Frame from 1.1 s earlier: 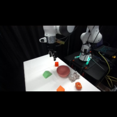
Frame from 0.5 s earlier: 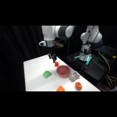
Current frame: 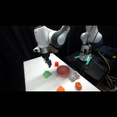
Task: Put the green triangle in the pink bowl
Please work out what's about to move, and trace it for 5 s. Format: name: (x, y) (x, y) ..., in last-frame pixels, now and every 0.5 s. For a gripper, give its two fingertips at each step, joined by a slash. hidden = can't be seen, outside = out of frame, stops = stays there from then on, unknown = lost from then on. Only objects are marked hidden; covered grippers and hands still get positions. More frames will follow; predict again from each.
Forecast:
green triangle block: (47, 74) (47, 74) (47, 74) (47, 74) (47, 74) (47, 74) (47, 74) (47, 75) (46, 74) (48, 69) (55, 66)
gripper: (46, 63)/(50, 67) (42, 64)/(45, 69) (43, 66)/(45, 71) (45, 69)/(48, 73) (47, 70)/(50, 74) (47, 70)/(50, 74) (47, 71)/(50, 75) (48, 72)/(49, 74) (46, 71)/(48, 73) (49, 67)/(50, 68) (55, 64)/(57, 65)

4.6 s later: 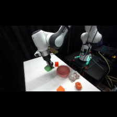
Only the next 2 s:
green triangle block: (49, 68) (56, 66) (59, 66) (62, 67) (63, 73)
gripper: (50, 66)/(51, 68) (57, 64)/(58, 65) (61, 65)/(63, 66) (62, 64)/(64, 66) (61, 63)/(66, 67)

